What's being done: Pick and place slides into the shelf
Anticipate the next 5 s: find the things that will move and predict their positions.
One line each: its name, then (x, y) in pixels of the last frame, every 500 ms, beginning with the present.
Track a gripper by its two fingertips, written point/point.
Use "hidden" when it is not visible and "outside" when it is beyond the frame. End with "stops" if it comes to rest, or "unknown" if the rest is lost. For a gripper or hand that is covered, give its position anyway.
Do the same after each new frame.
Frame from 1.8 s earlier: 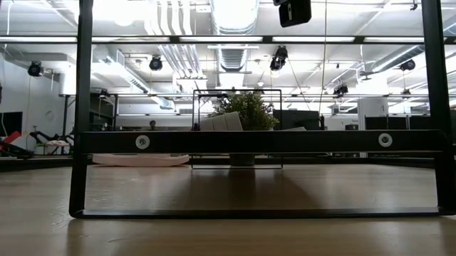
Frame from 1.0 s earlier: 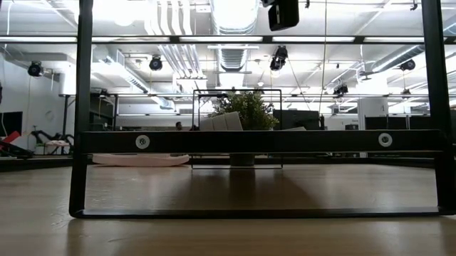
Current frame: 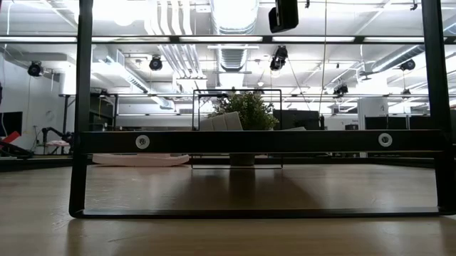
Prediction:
white slide sandal: hidden hidden hidden (217, 3) (225, 1) (236, 1) (248, 3) (252, 7) (247, 10) (240, 13) (240, 12)
robot's right gripper: outside outside outside outside outside outside (282, 2)/(284, 5) (295, 0)/(296, 4) (286, 22)/(287, 25) (286, 20)/(286, 24) (288, 17)/(288, 20)

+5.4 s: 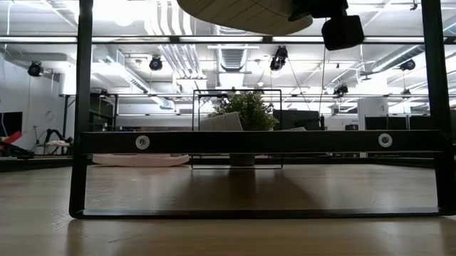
white slide sandal: (244, 10) (245, 9) (246, 10) (245, 9) (245, 9) (245, 9) (245, 8) (244, 6) (244, 3) (242, 1) (233, 10)
robot's left gripper: outside outside outside outside (181, 6)/outside (187, 11)/outside (192, 9)/outside outside outside outside outside
robot's right gripper: (290, 12)/(291, 15) (292, 11)/(292, 15) (292, 11)/(293, 15) (292, 11)/(293, 14) (290, 10)/(291, 13) (290, 10)/(291, 13) (289, 9)/(290, 12) (290, 8)/(290, 11) (286, 4)/(289, 14) outside/(292, 9) outside

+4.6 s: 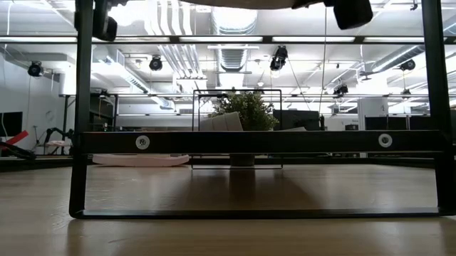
white slide sandal: (242, 0) (230, 12) (218, 25) (230, 51) (232, 76) (225, 93) (235, 109) (237, 117) (236, 120) stops
robot's left gripper: outside outside (139, 20)/(140, 17) (158, 48)/(160, 46) (158, 75)/(159, 72) (159, 78)/(160, 76) (164, 107)/(165, 105) (174, 113)/(175, 111) (173, 116)/(174, 114) stops
robot's right gripper: outside/(294, 6) outside outside outside stops

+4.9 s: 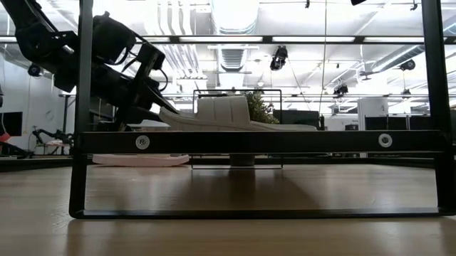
robot's left gripper: (173, 118)/(175, 113) (172, 119)/(175, 114) (170, 126)/(177, 111) (158, 141)/(172, 118) (152, 136)/(166, 113) (146, 101)/(156, 76) (161, 58)/(165, 31) (164, 38)/(165, 9) (163, 34)/(164, 5) (163, 33)/(163, 4) (162, 31)/(162, 2)
robot's right gripper: outside outside outside outside outside (303, 20)/(317, 39) (312, 65)/(327, 84) (304, 94)/(319, 113) (312, 114)/(328, 131) (305, 121)/(320, 137) (300, 124)/(313, 138)

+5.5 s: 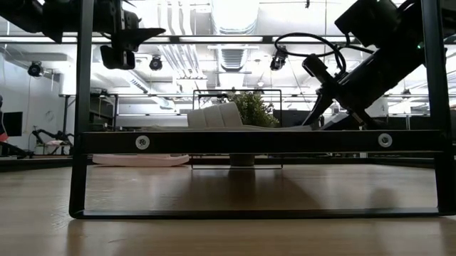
robot's left gripper: (162, 27)/outside (162, 26)/outside (162, 27)/outside (157, 33)/(158, 4) (153, 46)/(156, 16) (171, 41)/(172, 9) (179, 24)/outside (176, 15)/outside (176, 15)/outside (178, 15)/outside (181, 4)/outside
robot's right gripper: (300, 133)/(305, 138) (306, 136)/(310, 140) (301, 129)/(310, 139) (302, 129)/(318, 145) (307, 102)/(322, 120) (306, 67)/(317, 85) (326, 66)/(340, 86) (400, 76)/(412, 98) outside outside outside

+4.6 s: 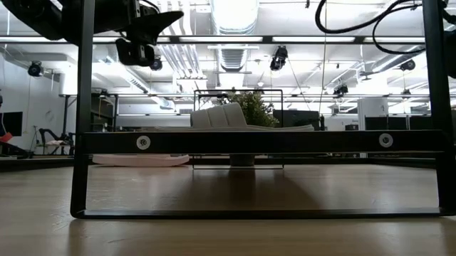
pink slide sandal: hidden hidden hidden hidden hidden hidden (452, 148) (430, 143) (395, 119) (367, 84) (351, 50)
robot's left gripper: (179, 12)/outside (181, 4)/outside (181, 2)/outside (181, 0)/outside (181, 0)/outside (181, 1)/outside (181, 3)/outside (181, 1)/outside (178, 10)/outside (179, 12)/outside (182, 16)/outside
robot's right gripper: outside outside outside outside outside outside outside (431, 121)/(431, 121) (380, 97)/(380, 97) (341, 71)/(341, 71) (320, 45)/(320, 45)

